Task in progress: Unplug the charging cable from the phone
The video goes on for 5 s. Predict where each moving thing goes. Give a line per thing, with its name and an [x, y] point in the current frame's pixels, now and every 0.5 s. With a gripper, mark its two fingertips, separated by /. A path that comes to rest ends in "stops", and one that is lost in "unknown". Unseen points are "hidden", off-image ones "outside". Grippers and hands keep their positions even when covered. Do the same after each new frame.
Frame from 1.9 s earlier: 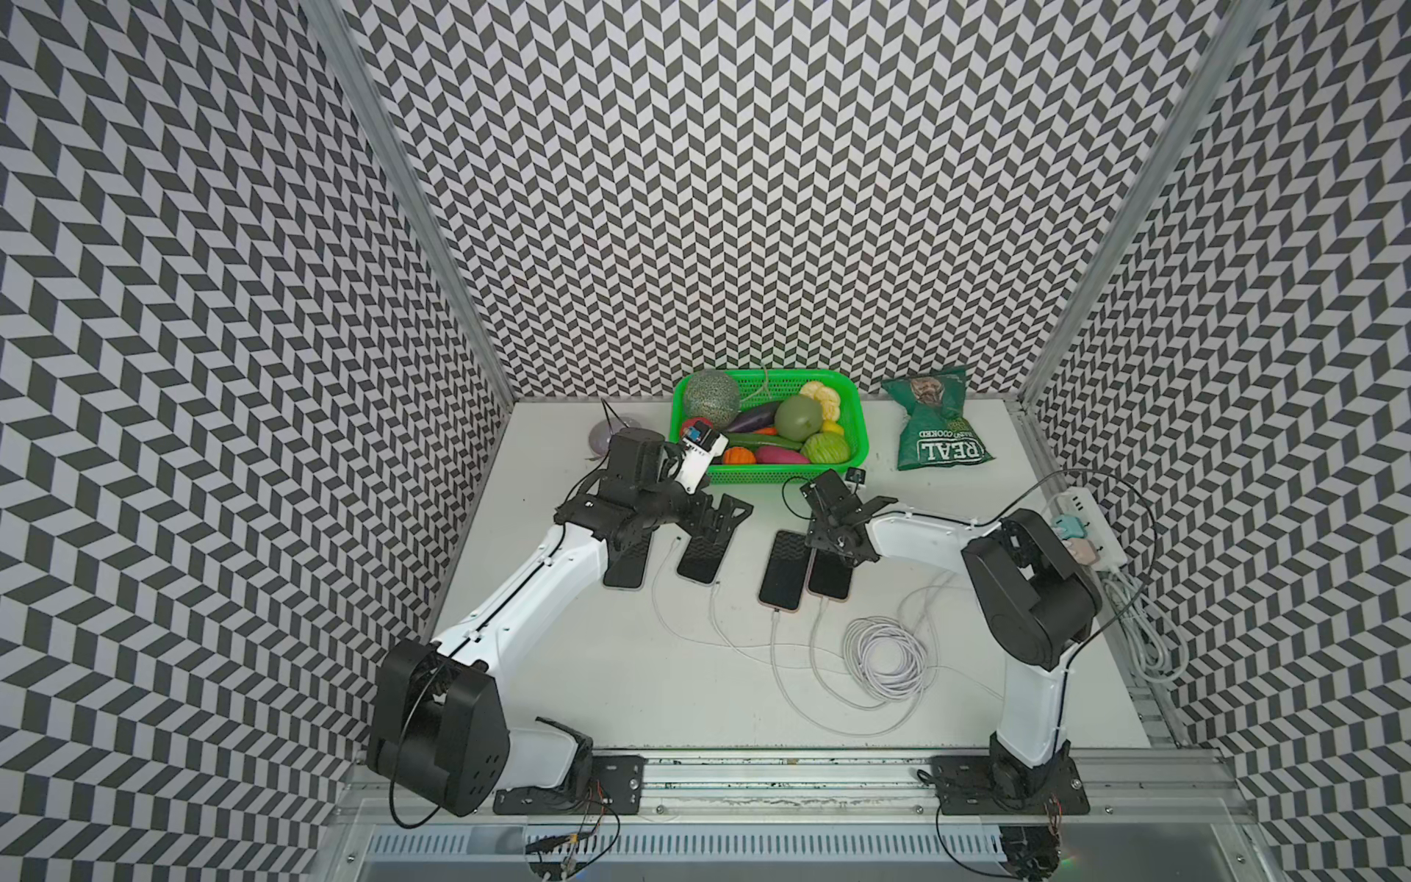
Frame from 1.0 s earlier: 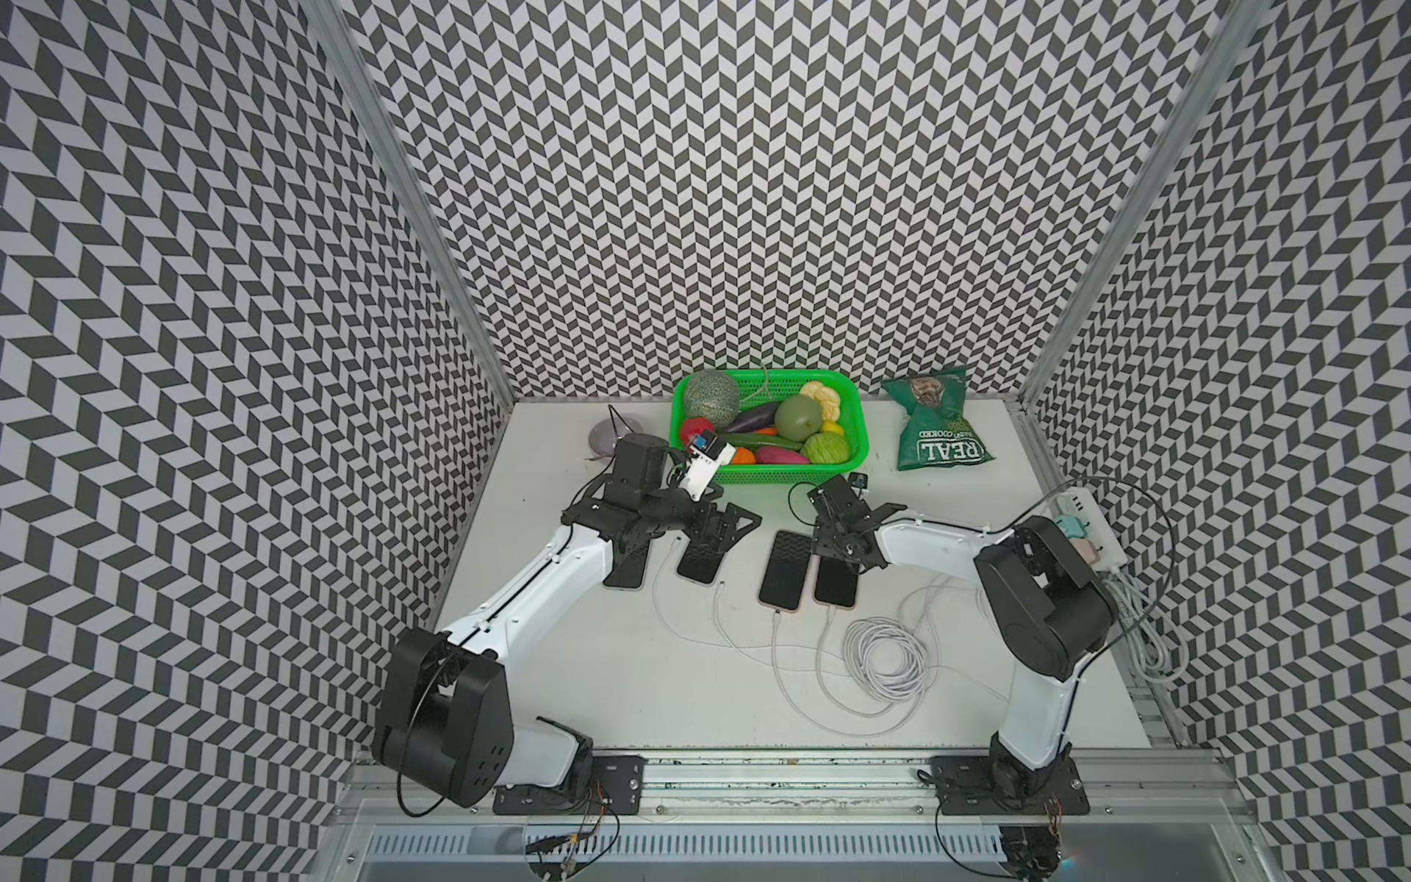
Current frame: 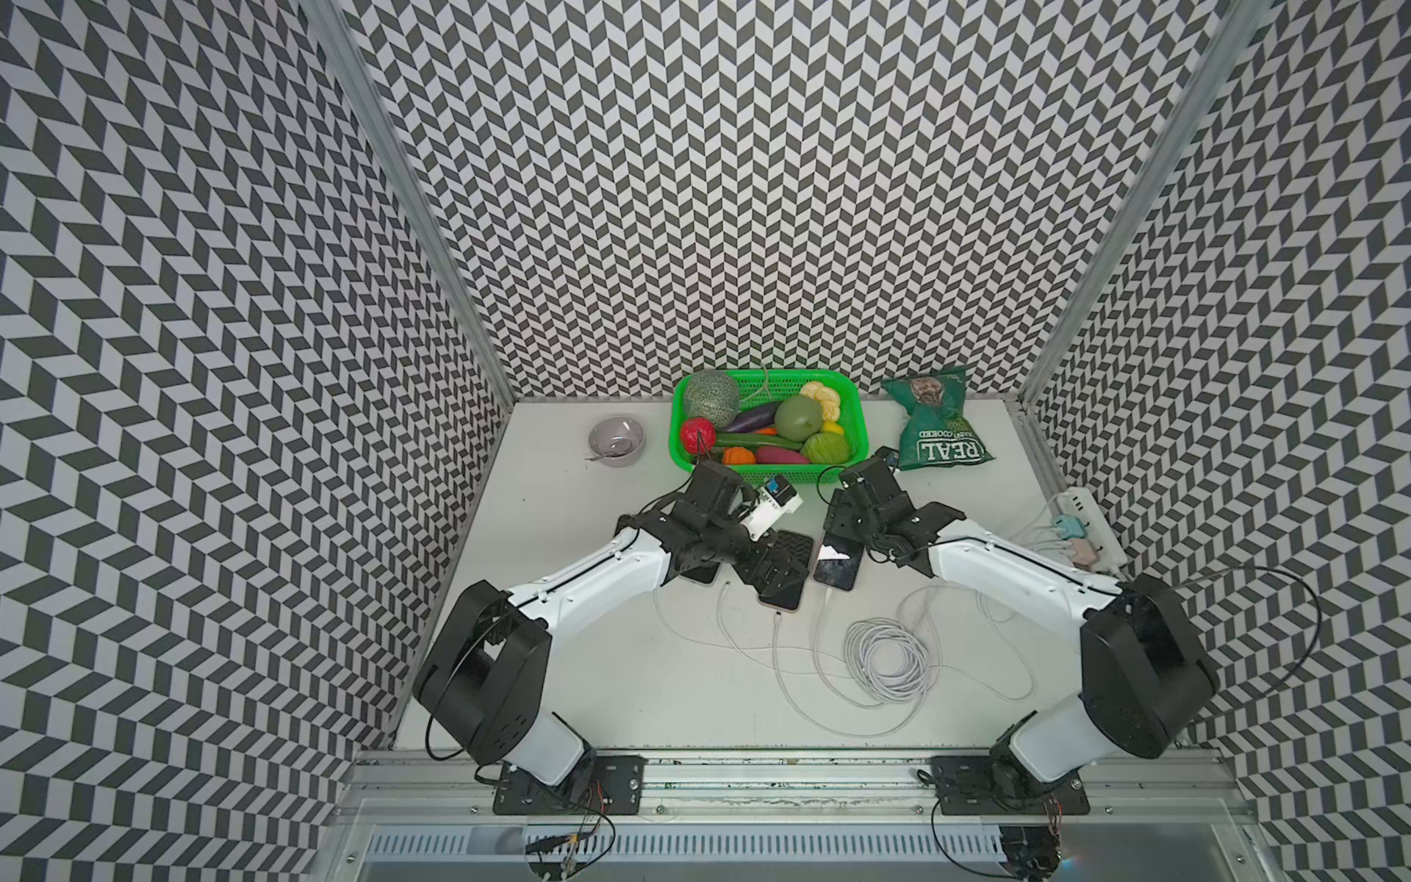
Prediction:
robot's left gripper: [776, 538]/[806, 573] [780, 552]/[809, 584] [780, 553]/[807, 586] [773, 543]/[800, 577] [773, 542]/[800, 577] [772, 544]/[799, 579] [771, 545]/[799, 579] [771, 545]/[799, 579] [784, 548]/[809, 581] [805, 562]/[827, 595] [822, 591]/[836, 615]
robot's right gripper: [833, 505]/[872, 517] [857, 490]/[859, 491] [822, 515]/[865, 530] [817, 536]/[867, 551] [822, 529]/[867, 548] [822, 533]/[865, 548] [825, 533]/[861, 546] [834, 540]/[871, 554] [841, 518]/[878, 535] [845, 500]/[882, 520] [846, 493]/[883, 514]

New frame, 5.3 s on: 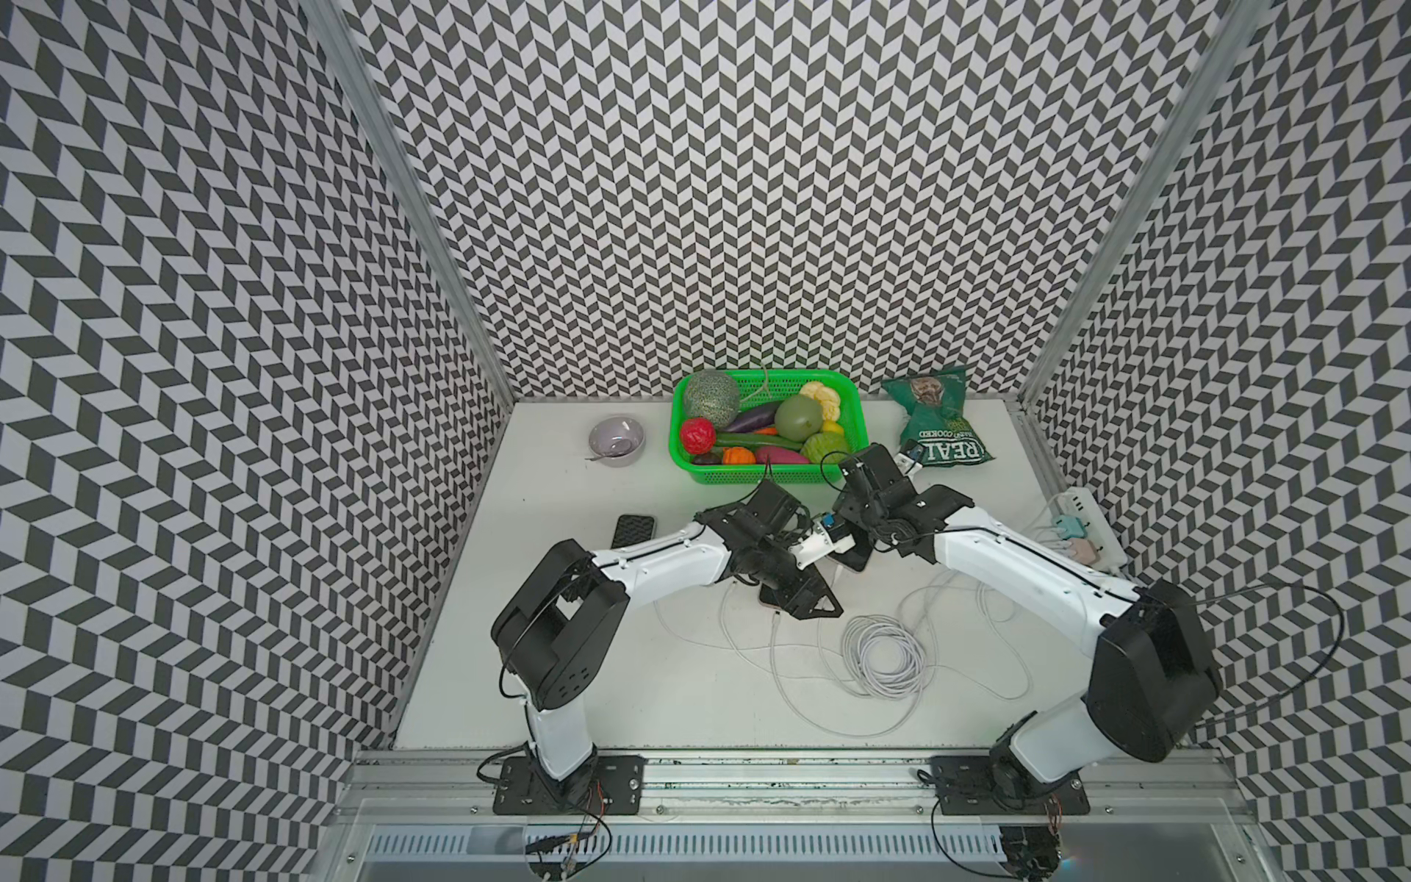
black phone with pink edge: [860, 536] [862, 536] [862, 534] [858, 548] [854, 562] stops
robot's left gripper: [827, 591]/[841, 613] [832, 605]/[833, 607] [821, 621]/[824, 627] [813, 605]/[828, 635] [781, 562]/[806, 596] [761, 550]/[792, 580] [755, 553]/[787, 580] [756, 552]/[790, 576] [769, 546]/[806, 575] [775, 540]/[814, 571] [777, 534]/[810, 560]
robot's right gripper: [848, 492]/[885, 512] [851, 493]/[889, 513] [857, 488]/[894, 509] [849, 507]/[886, 525] [844, 537]/[881, 552] [838, 540]/[881, 556] [835, 534]/[886, 552] [842, 521]/[895, 542] [839, 535]/[893, 554] [846, 530]/[901, 551] [850, 530]/[905, 550]

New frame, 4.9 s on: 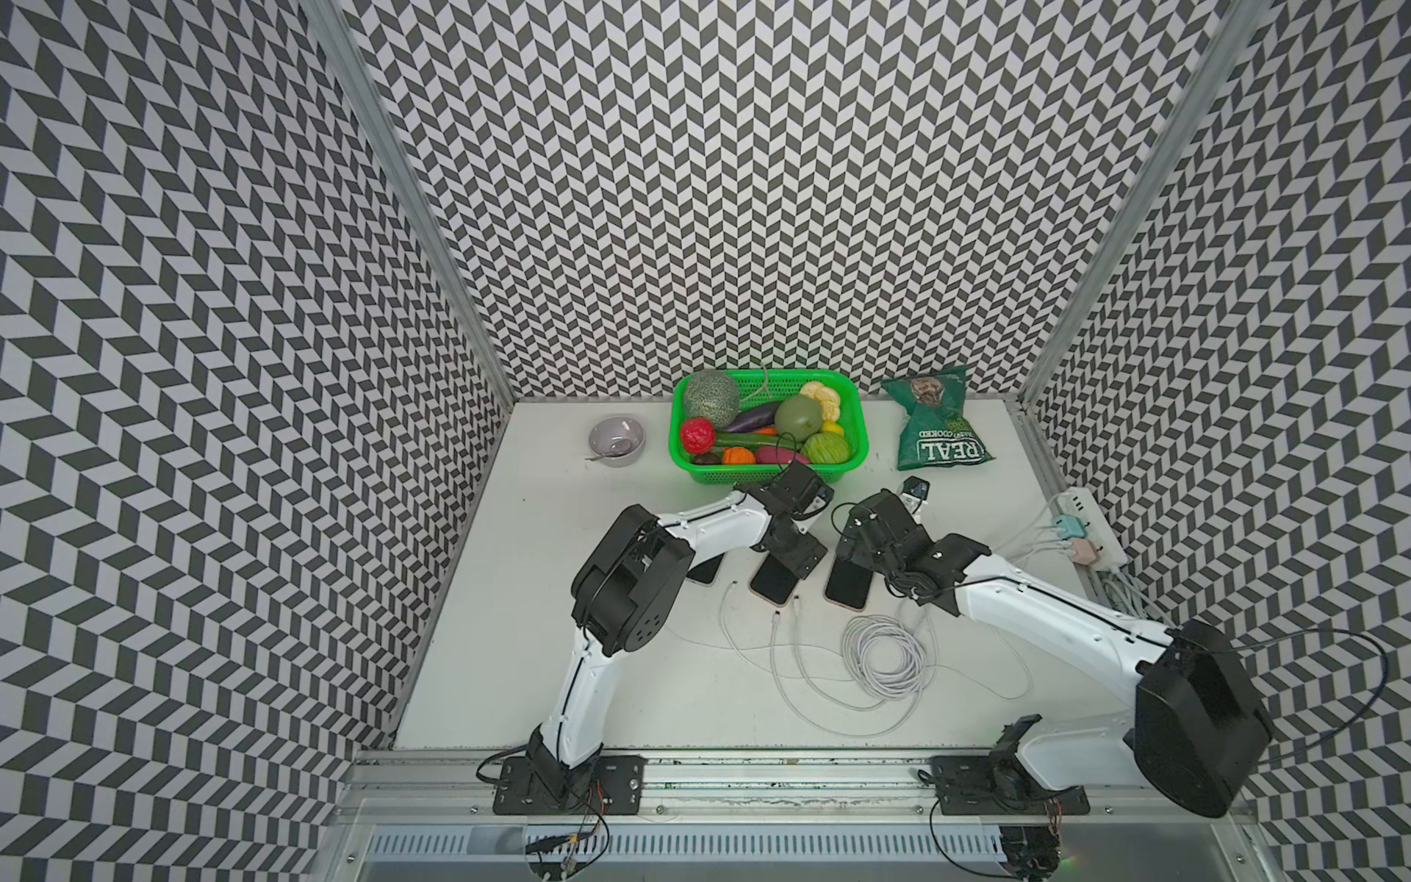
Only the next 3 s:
robot's left gripper: [776, 535]/[811, 564] [773, 524]/[809, 549] [774, 495]/[815, 521] [640, 430]/[696, 445] [531, 493]/[588, 485] [551, 512]/[604, 503] [562, 516]/[618, 510]
robot's right gripper: [849, 530]/[904, 550] [852, 535]/[907, 555] [864, 519]/[921, 537] [913, 518]/[974, 537] [951, 526]/[1015, 547] [952, 518]/[1014, 533] [951, 504]/[1012, 517]

